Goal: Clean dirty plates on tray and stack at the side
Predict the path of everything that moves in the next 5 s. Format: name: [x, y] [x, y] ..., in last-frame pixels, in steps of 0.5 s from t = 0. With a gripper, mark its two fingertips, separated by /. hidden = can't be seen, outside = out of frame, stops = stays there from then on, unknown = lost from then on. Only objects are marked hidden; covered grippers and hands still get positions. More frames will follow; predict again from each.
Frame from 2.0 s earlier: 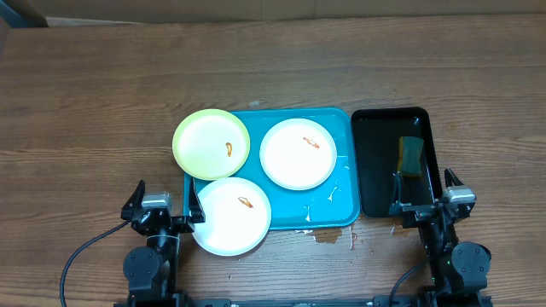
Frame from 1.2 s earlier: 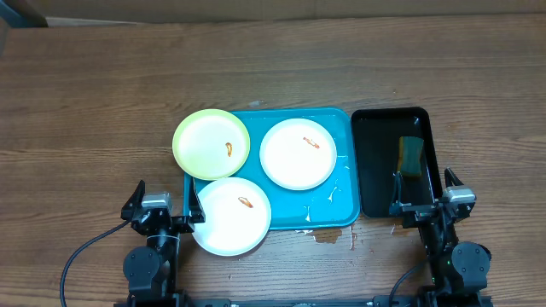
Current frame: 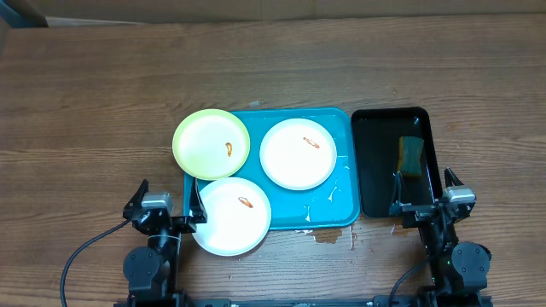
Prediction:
pinkish white plate: [298, 153] [298, 153] [298, 153] [298, 153] [298, 153] [298, 153] [298, 154] [299, 154] [299, 164] stops
robot's left gripper: [147, 181]/[193, 179] [162, 174]/[206, 179] [148, 145]/[201, 153] [179, 148]/[218, 136] [224, 156]/[253, 150] [253, 167]/[276, 166] [250, 163]/[272, 162] [259, 169]/[272, 168] [259, 173]/[265, 172] [255, 165]/[263, 164] [259, 158]/[262, 158]
robot's right gripper: [398, 173]/[444, 170] [394, 174]/[437, 169] [405, 164]/[452, 158] [372, 143]/[412, 152] [382, 150]/[414, 159] [388, 140]/[420, 150] [387, 147]/[420, 158] [386, 149]/[420, 160] [387, 153]/[420, 164] [386, 163]/[423, 174] [390, 162]/[426, 173]

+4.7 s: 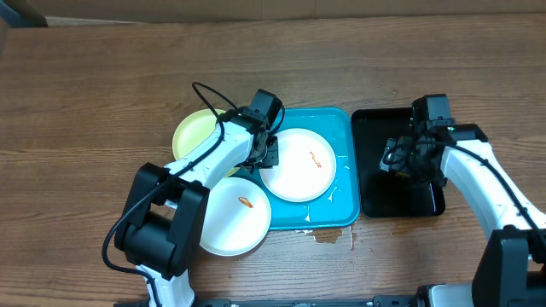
green and yellow sponge: [410, 156] [410, 156] [410, 156] [407, 159] [400, 169] [396, 177] stops
robot's right gripper: [387, 163]/[424, 175] [390, 162]/[426, 173] [390, 164]/[426, 175] [402, 172]/[410, 175] [385, 193]/[399, 197] [391, 160]/[418, 167] [391, 161]/[412, 168] [392, 159]/[409, 164] [389, 163]/[408, 169] [394, 174]/[405, 177] [393, 174]/[406, 178]

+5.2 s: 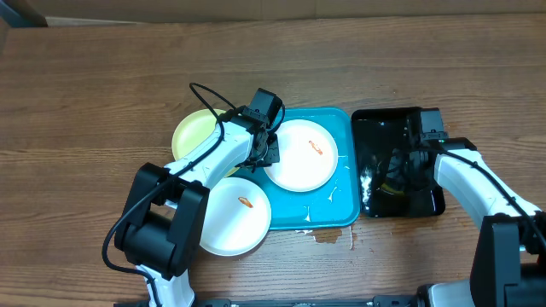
green and yellow sponge: [395, 176] [395, 176] [395, 176] [396, 173] [397, 170] [399, 168] [399, 164] [396, 160] [396, 158] [391, 151] [389, 144]
robot's right gripper: [398, 175]/[401, 176] [393, 173]/[406, 177] [391, 171]/[406, 176] [391, 169]/[409, 174] [401, 172]/[401, 172] [402, 161]/[402, 161] [404, 155]/[404, 155] [396, 154]/[396, 154] [398, 149]/[398, 149] [391, 143]/[391, 143] [400, 139]/[400, 139]

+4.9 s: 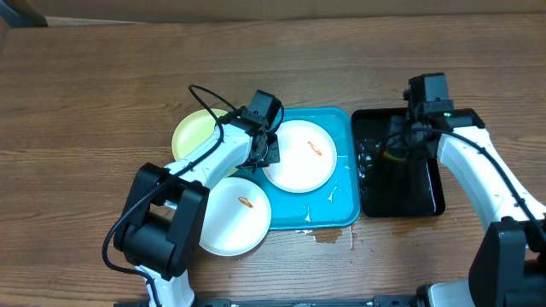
green and yellow sponge: [396, 145] [360, 140] [329, 139] [325, 147] [324, 149] [319, 151] [306, 148] [331, 138] [391, 139] [407, 149] [407, 149]
robot's right gripper: [400, 138]/[400, 138] [373, 134]/[373, 134] [332, 133]/[332, 133] [328, 141]/[328, 141] [321, 145]/[321, 145] [316, 150]/[316, 150] [298, 155]/[298, 155] [326, 131]/[326, 131] [406, 138]/[407, 138] [393, 141]/[421, 143] [404, 116]/[443, 127]

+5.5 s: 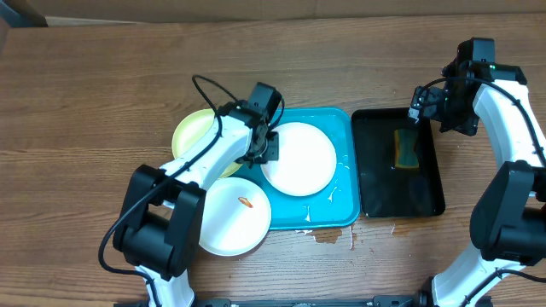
pinkish white plate: [299, 159] [299, 142] [318, 126] [344, 119] [377, 121] [403, 117] [421, 114] [415, 114] [370, 97] [246, 86] [122, 94]
robot's left gripper: [261, 155]/[261, 155] [262, 134]/[262, 134] [268, 105]/[268, 105] [307, 108]/[307, 108] [337, 108]/[337, 108] [360, 93]/[360, 93] [402, 97]/[402, 97] [403, 87]/[403, 87] [342, 82]/[342, 82] [187, 76]/[187, 76] [88, 116]/[88, 116]
robot's right gripper: [411, 114]/[450, 127] [411, 114]/[450, 127] [411, 114]/[450, 127] [411, 114]/[450, 127] [447, 106]/[482, 130] [500, 119]/[527, 152] stops

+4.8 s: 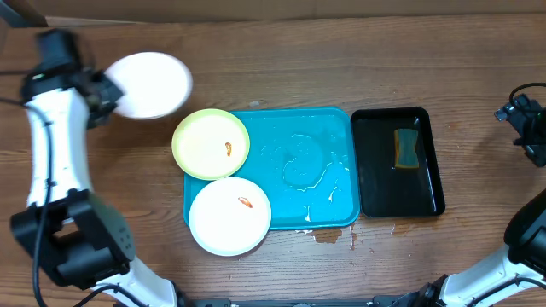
pinkish white plate: [148, 85] [126, 109] [131, 122] [137, 126] stops
light green plate: [211, 144] [211, 144] [211, 144] [211, 144] [211, 144] [211, 144] [211, 144] [213, 144] [218, 145] [223, 146] [225, 147]
robot's left gripper: [110, 105]/[110, 105] [94, 134]/[94, 133] [101, 145]/[101, 145] [98, 152]/[115, 133] [129, 164]/[156, 136] [165, 156]/[199, 139] [165, 143]/[200, 130] [161, 142]/[197, 131] [176, 151]/[193, 145] [196, 147]/[196, 147] [223, 146]/[226, 146]

